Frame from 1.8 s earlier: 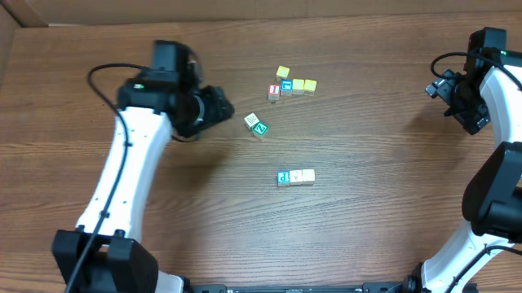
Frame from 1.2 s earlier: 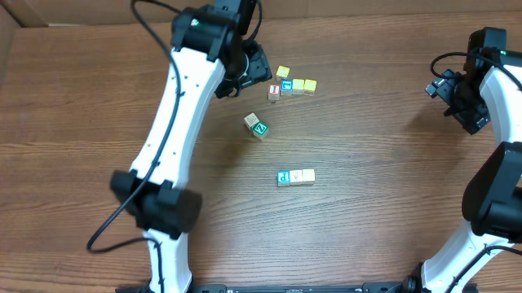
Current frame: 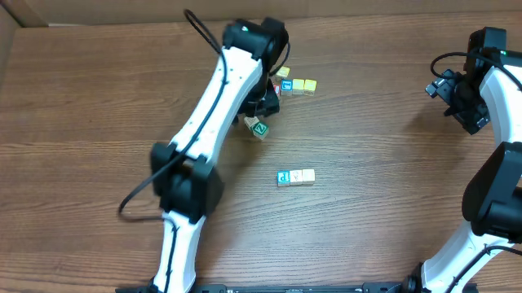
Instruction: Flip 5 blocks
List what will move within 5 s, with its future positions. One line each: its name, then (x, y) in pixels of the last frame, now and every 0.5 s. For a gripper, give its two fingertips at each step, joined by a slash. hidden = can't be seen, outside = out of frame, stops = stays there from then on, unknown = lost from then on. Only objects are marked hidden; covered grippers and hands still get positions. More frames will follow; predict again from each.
robot's left gripper: (238, 125)/(262, 118) (240, 135)/(267, 130) (242, 135)/(264, 124) (246, 132)/(270, 116) (252, 139)/(267, 127) (255, 136)/(268, 126) (253, 135)/(267, 125) (253, 135)/(265, 125) (254, 137)/(267, 127) (251, 140)/(265, 130) (248, 140)/(261, 133)

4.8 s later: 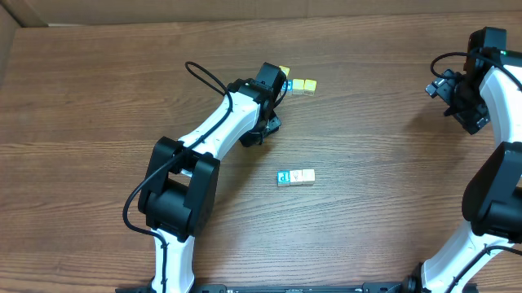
green Z letter block: hidden hidden hidden (242, 136) (242, 136) (243, 137) (250, 146) (260, 160) (269, 173) (266, 176) (263, 178)
robot's left gripper: (250, 139)/(263, 131) (244, 140)/(259, 133) (237, 137)/(248, 133) (235, 139)/(248, 135) (237, 139)/(245, 137) (236, 136)/(246, 135) (247, 149)/(251, 148) (248, 164)/(256, 163) (265, 173)/(272, 173) (261, 174)/(268, 173) (259, 178)/(267, 178)

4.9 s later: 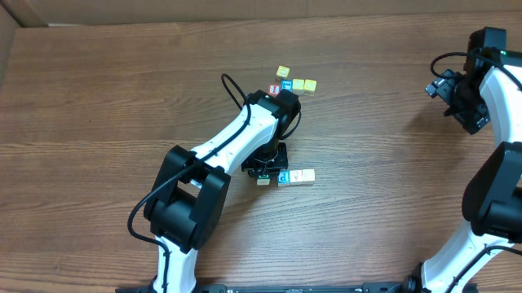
robot's left gripper: (259, 178)/(266, 178) (255, 177)/(268, 176) (237, 156)/(238, 155) (240, 176)/(240, 176) (256, 182)/(256, 182) (259, 181)/(260, 181) (260, 179)/(260, 179) (258, 170)/(258, 170) (269, 156)/(269, 156) (267, 160)/(267, 160) (266, 167)/(266, 167)

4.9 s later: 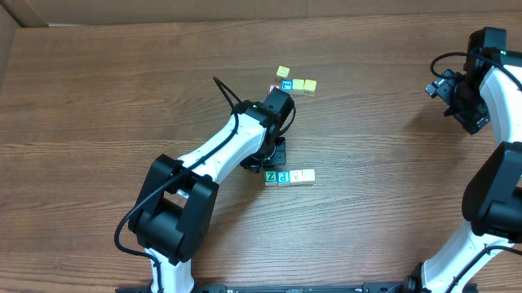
robot's left gripper: (266, 166)/(266, 166) (266, 170)/(266, 170) (253, 160)/(253, 160) (248, 180)/(248, 180) (257, 182)/(257, 182) (259, 179)/(259, 179) (261, 176)/(261, 176) (250, 161)/(250, 161) (232, 109)/(249, 107) (238, 118)/(252, 116) (242, 120)/(253, 118)

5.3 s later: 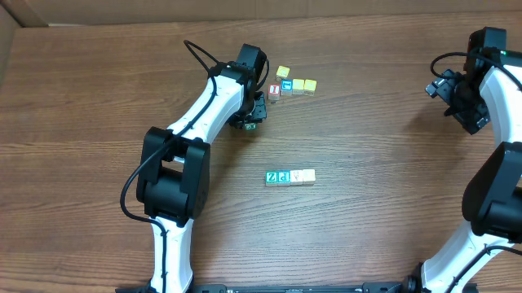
white block with green side: (250, 121) (250, 122) (250, 122) (248, 124) (245, 138) (253, 160) (254, 173) (253, 173) (252, 173) (253, 174) (256, 179)
robot's left gripper: (242, 120)/(253, 119) (243, 121)/(254, 120) (244, 123)/(255, 121) (245, 124)/(253, 123) (239, 136)/(246, 136) (249, 161)/(257, 161) (250, 173)/(259, 172) (244, 174)/(258, 172) (242, 155)/(243, 154) (243, 168)/(243, 168) (249, 170)/(249, 170)

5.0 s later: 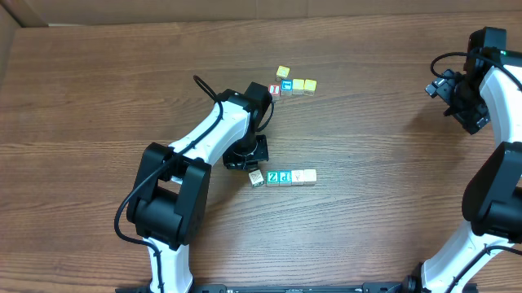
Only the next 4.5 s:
robot's left gripper: (249, 170)/(249, 170) (233, 171)/(233, 171) (239, 175)/(239, 175) (245, 175)/(245, 175) (239, 174)/(239, 174) (244, 177)/(244, 177) (246, 180)/(246, 180) stops

